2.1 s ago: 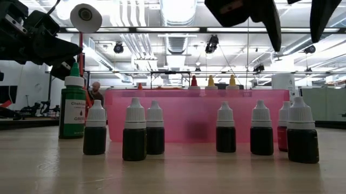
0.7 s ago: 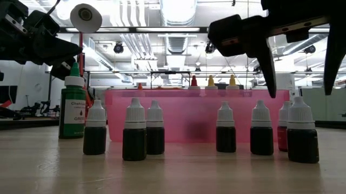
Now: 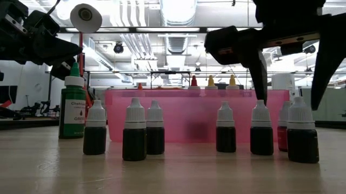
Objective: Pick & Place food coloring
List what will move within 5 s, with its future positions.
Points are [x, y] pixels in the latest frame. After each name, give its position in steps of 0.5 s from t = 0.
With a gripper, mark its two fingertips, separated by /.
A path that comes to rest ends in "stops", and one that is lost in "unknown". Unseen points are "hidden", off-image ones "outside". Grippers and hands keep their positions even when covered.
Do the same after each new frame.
small red dropper bottle: [287, 127] [287, 127] [287, 127] [287, 127] [288, 127] [284, 119] [260, 76] [235, 44] [222, 77] hidden hidden
robot's right gripper: [313, 109]/[267, 108] [304, 108]/[260, 107] [308, 122]/[262, 120] [311, 126]/[272, 125] [305, 125]/[280, 124] [298, 124]/[284, 124] [286, 53]/[275, 55] [239, 39]/[233, 41] [226, 74]/[220, 74] [214, 98]/[208, 98] [209, 107]/[203, 107]

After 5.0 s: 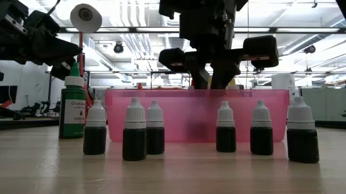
robot's right gripper: [209, 107]/[203, 107] [213, 111]/[207, 111] [210, 112]/[204, 112] [212, 116]/[206, 116] [214, 117]/[200, 116] [212, 85]/[196, 85] [246, 36]/[227, 44] [281, 10]/[255, 32] [287, 9]/[265, 36] [319, 48]/[291, 71] [342, 62]/[301, 85]

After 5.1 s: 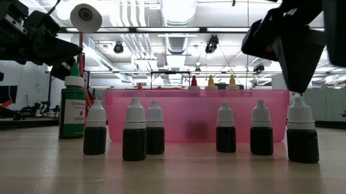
small dark dropper bottle: [302, 131] [299, 131] [298, 131] [298, 131] [298, 131] [298, 131] [299, 132] [304, 132] [314, 130] [321, 99] [289, 56]
robot's right gripper: [339, 69]/[299, 90] [337, 68]/[294, 88] [336, 61]/[295, 80] [316, 88]/[282, 96] [313, 105]/[279, 111] [321, 113]/[284, 119] [317, 113]/[281, 120] [306, 116]/[285, 120] [302, 119]/[292, 121] [324, 94]/[314, 98] [280, 36]/[275, 41]

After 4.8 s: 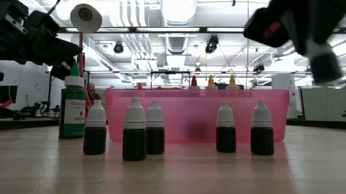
small dark dropper bottle: [321, 54] [243, 58] hidden hidden hidden hidden hidden hidden hidden hidden hidden
robot's right gripper: [315, 46]/[306, 52] [241, 53]/[238, 55] [227, 83]/[224, 84] [218, 97]/[216, 97] [215, 104]/[212, 104] [216, 111]/[214, 111] [215, 111]/[212, 111] [216, 110]/[210, 111] [218, 75]/[212, 78] [246, 31]/[231, 40] [272, 43]/[245, 59]

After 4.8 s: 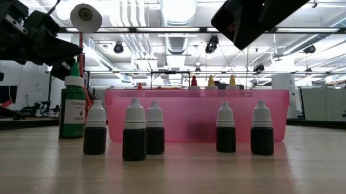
small dark dropper bottle: [262, 129] [262, 129] [262, 129] [262, 129] [262, 127] [261, 110] [250, 55] [223, 80] hidden hidden hidden
robot's right gripper: [263, 32]/[241, 47] [278, 78]/[248, 90] [283, 115]/[254, 119] [268, 125]/[243, 127] [266, 127]/[248, 128] [258, 107]/[252, 109] [246, 54]/[242, 56] [223, 85]/[221, 85] [220, 98]/[216, 97] [210, 111]/[207, 110] [212, 117]/[209, 117]

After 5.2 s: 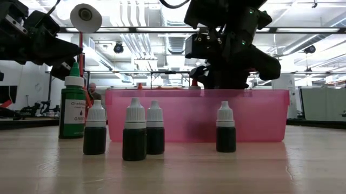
robot's right gripper: [210, 118]/[207, 118] [210, 118]/[206, 117] [212, 117]/[205, 116] [211, 102]/[205, 102] [212, 76]/[206, 79] [237, 32]/[223, 41] [246, 25]/[222, 44] [248, 72]/[220, 82] [246, 104]/[217, 108] [241, 120]/[216, 120] [229, 120]/[217, 120]

